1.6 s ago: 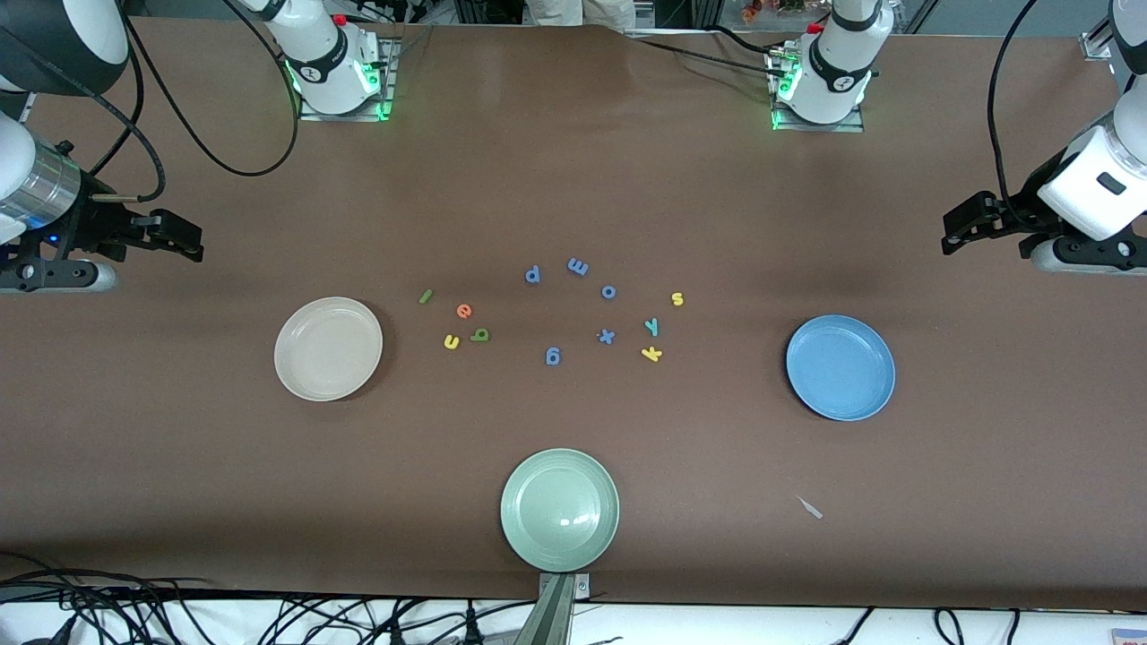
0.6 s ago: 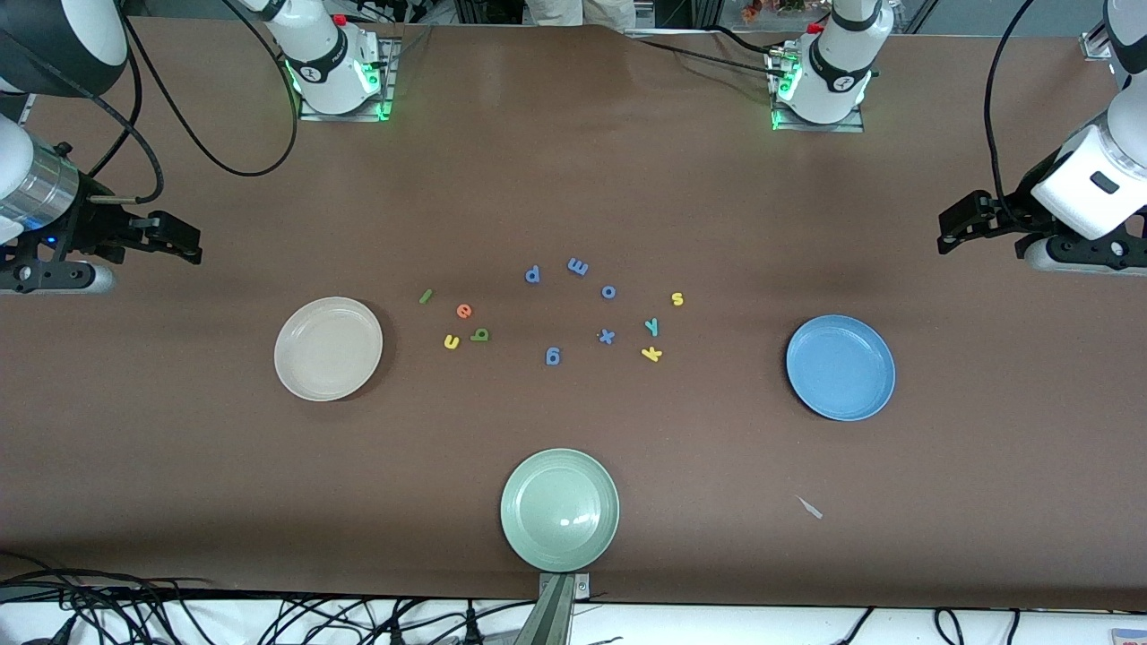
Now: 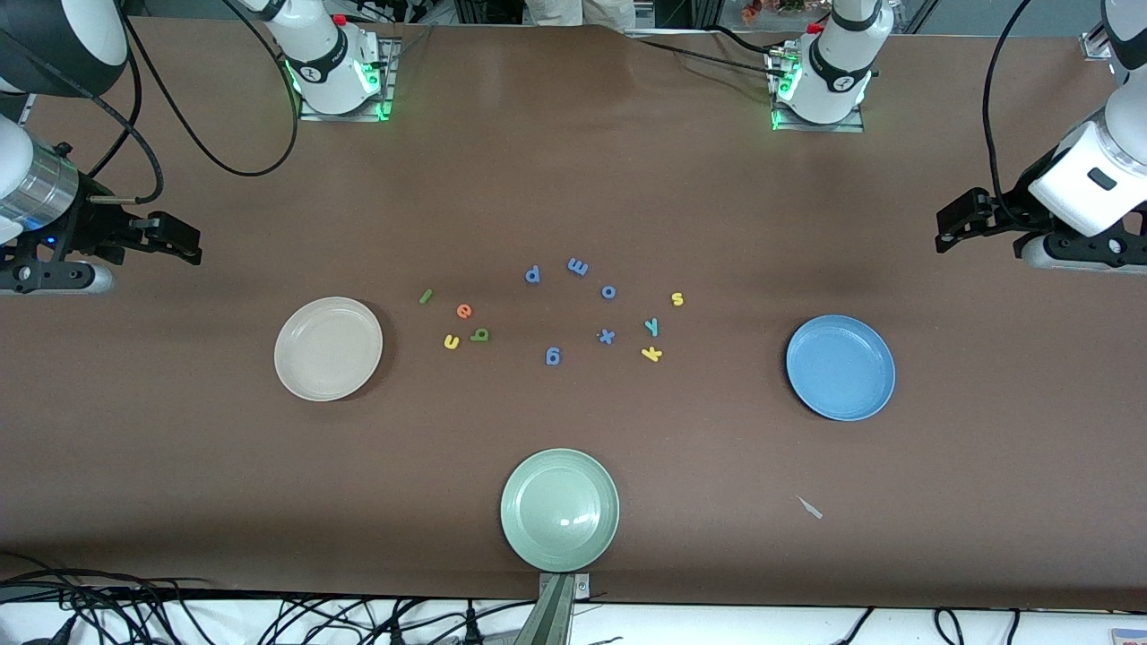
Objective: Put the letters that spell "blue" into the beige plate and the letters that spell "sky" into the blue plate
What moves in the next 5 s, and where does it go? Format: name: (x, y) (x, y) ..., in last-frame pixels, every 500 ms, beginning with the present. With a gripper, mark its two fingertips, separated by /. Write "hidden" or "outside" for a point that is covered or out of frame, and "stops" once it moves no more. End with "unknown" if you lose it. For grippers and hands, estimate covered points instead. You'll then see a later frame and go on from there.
robot's right gripper: (126, 259)/(196, 259) (126, 259)/(196, 259) (126, 259)/(196, 259) (126, 259)/(196, 260) (126, 259)/(196, 260) (124, 260)/(194, 261) (128, 276)/(197, 276) (137, 275)/(204, 276) (152, 279)/(218, 279) (168, 270)/(236, 266) (164, 270)/(232, 267)

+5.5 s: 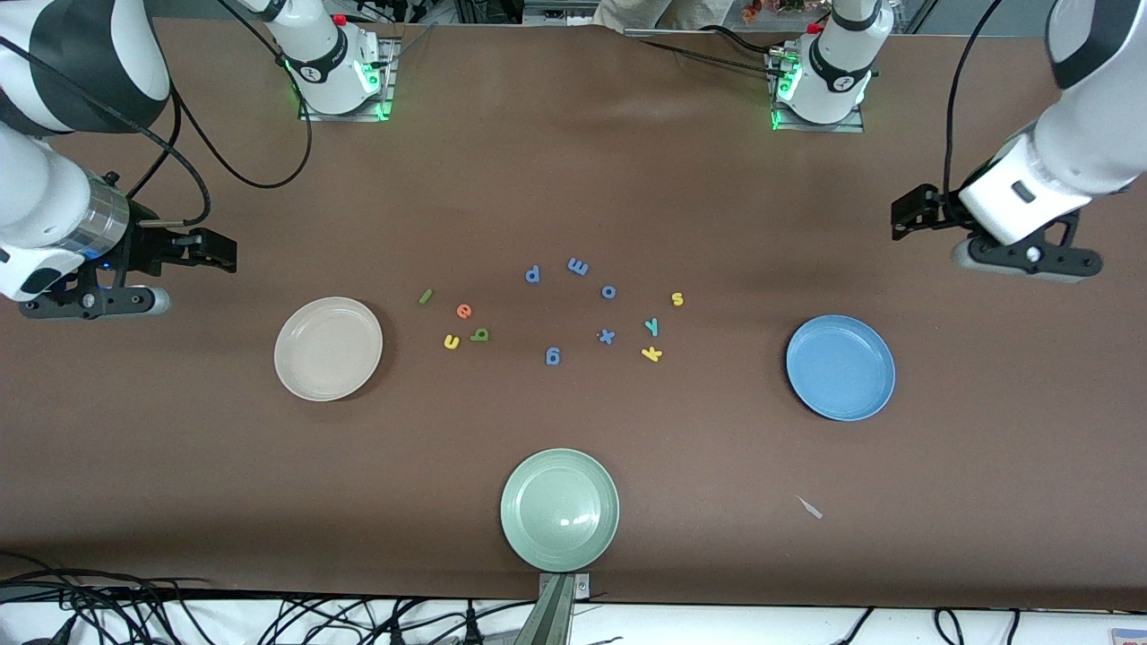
yellow letter s: (677, 299) (677, 299) (677, 299) hidden hidden hidden hidden hidden hidden hidden (823, 342)
robot's left gripper: (896, 233)/(963, 243) (806, 253)/(865, 269) (698, 294)/(749, 300) (656, 301)/(703, 301) (655, 303)/(693, 302) (662, 297)/(692, 297) (672, 296)/(684, 296) (688, 299)/(699, 299) (796, 324)/(807, 325) (817, 331)/(832, 333) (748, 326)/(795, 334)
robot's right gripper: (163, 270)/(231, 267) (161, 270)/(229, 267) (153, 270)/(221, 268) (139, 271)/(209, 270) (193, 276)/(259, 266) (298, 294)/(357, 287) (378, 300)/(426, 302) (397, 285)/(439, 289) (400, 286)/(436, 289) (411, 290)/(438, 293) (422, 293)/(429, 294)

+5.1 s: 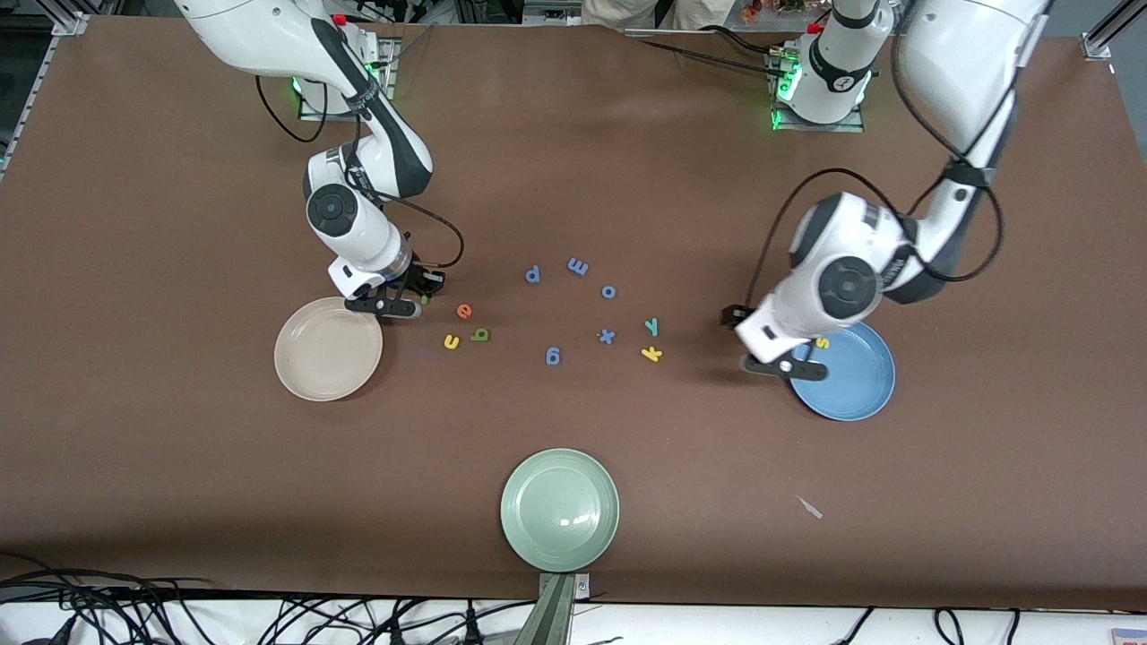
yellow letter k: (652, 355) (652, 355) hidden hidden hidden hidden hidden hidden hidden (830, 371) (830, 371)
green letter l: (425, 296) hidden hidden hidden hidden hidden hidden (355, 324) (355, 324) hidden hidden
robot's left gripper: (734, 323)/(783, 330) (656, 334)/(703, 325) (638, 365)/(675, 338) (636, 367)/(667, 340) (636, 367)/(653, 352) (646, 363)/(655, 355) (725, 363)/(737, 359) (808, 367)/(821, 367) (794, 360)/(828, 365) (695, 338)/(744, 341) (634, 324)/(680, 322)
robot's right gripper: (423, 293)/(428, 294) (396, 297)/(401, 297) (338, 312)/(349, 311) (356, 304)/(388, 306) (419, 322)/(450, 327) (426, 352)/(456, 357) (430, 352)/(458, 359) (432, 347)/(460, 354) (442, 341)/(461, 346) (404, 346)/(417, 347) (326, 348)/(341, 347)

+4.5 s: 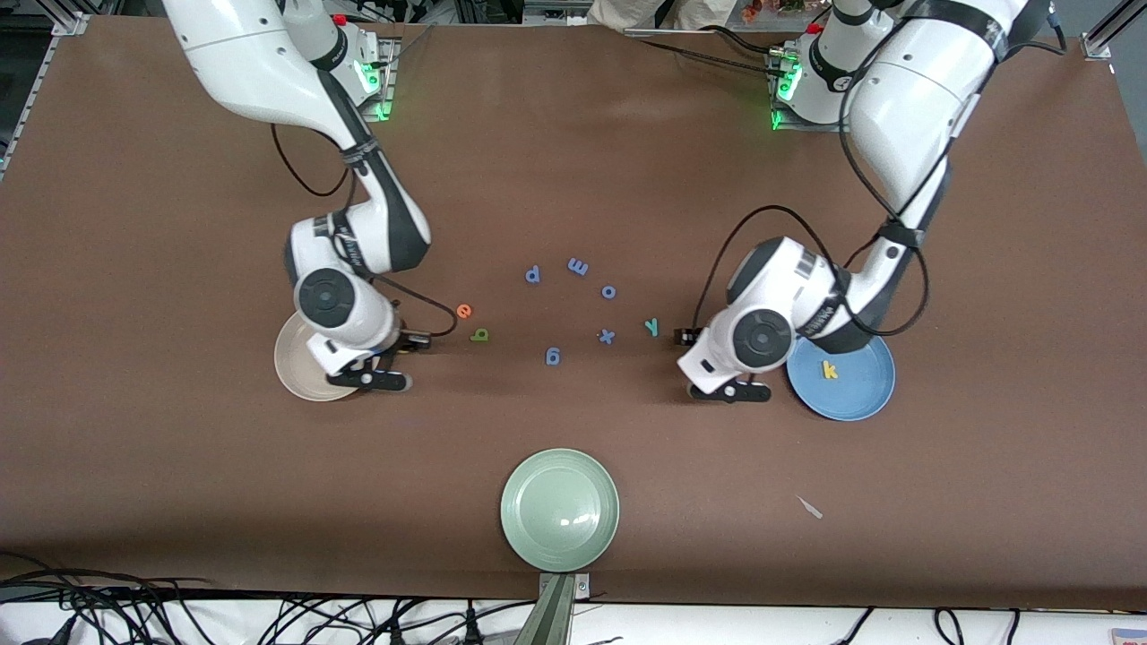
teal letter y: (652, 326) hidden hidden hidden hidden hidden (812, 366) stops
orange letter e: (464, 310) hidden hidden hidden (464, 310) (464, 310) (464, 310) (462, 311) (423, 314) (368, 322) (335, 332)
robot's left gripper: (690, 336)/(739, 339) (633, 324)/(678, 322) (636, 324)/(668, 322) (645, 325)/(658, 324) (701, 336)/(714, 336) (796, 351)/(809, 352) (796, 353)/(835, 361) (848, 341)/(911, 351) (927, 283)/(1006, 288) (921, 281)/(993, 284) (913, 237)/(984, 240)
robot's right gripper: (397, 346)/(410, 348) (326, 347)/(342, 346) (348, 338)/(384, 340) (430, 307)/(463, 315) (450, 300)/(481, 308) (451, 298)/(480, 305) (450, 305)/(478, 311) (456, 312)/(470, 315) (426, 312)/(440, 315) (335, 325)/(351, 324) (360, 321)/(397, 322)

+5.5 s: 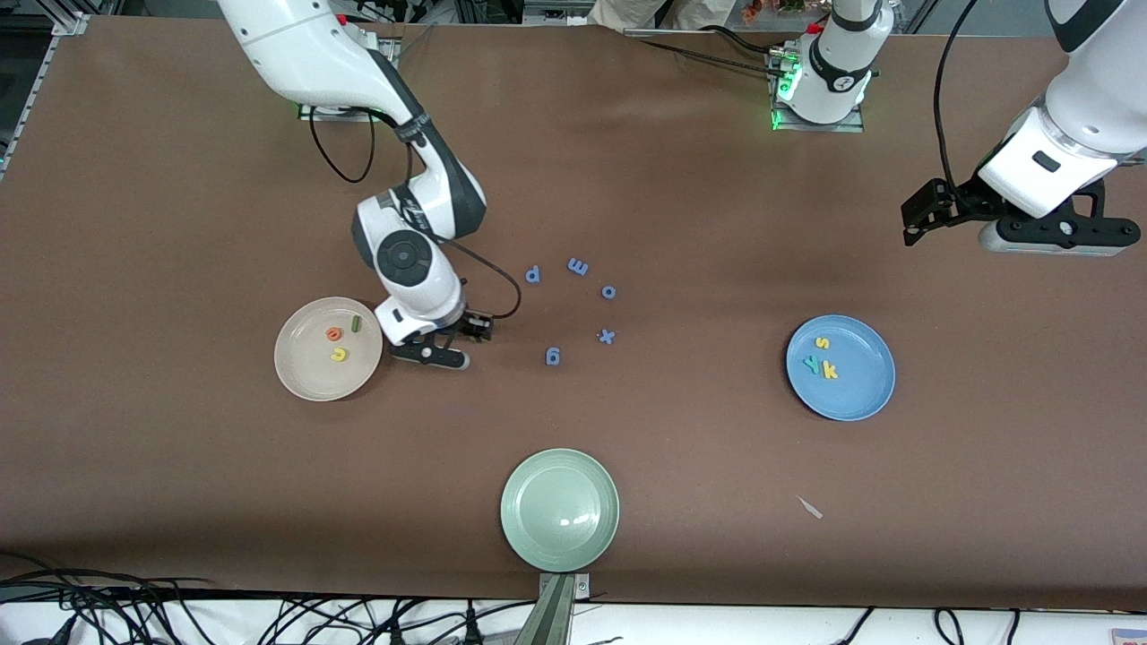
green letter b: hidden (480, 335) (480, 335) (475, 338) hidden hidden hidden hidden hidden (330, 343) (331, 344)
robot's right gripper: (443, 331)/(478, 337) (472, 328)/(505, 335) (466, 330)/(498, 337) (474, 336)/(486, 339) (437, 340)/(450, 342) (332, 326)/(347, 326) (313, 334)/(335, 332) (302, 334)/(345, 331) stops

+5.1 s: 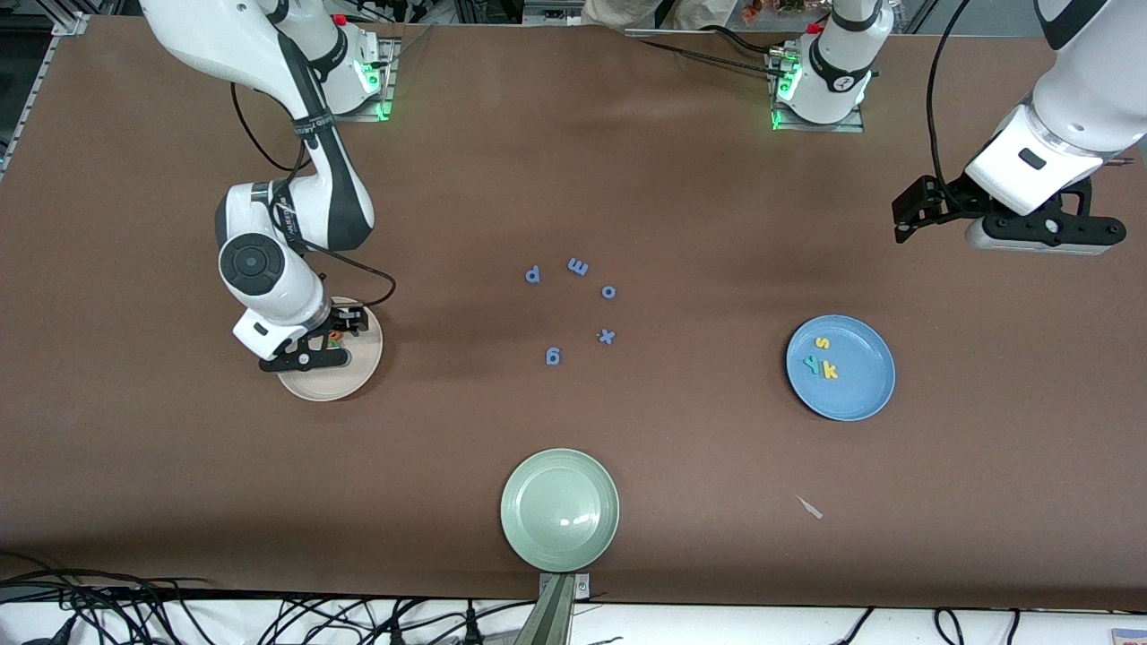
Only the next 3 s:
robot's right gripper: (310, 335)/(354, 332) (287, 336)/(348, 332) (217, 312)/(284, 313) (110, 234)/(177, 235) (131, 203)/(199, 202) (130, 205)/(198, 204) (110, 206)/(183, 206)

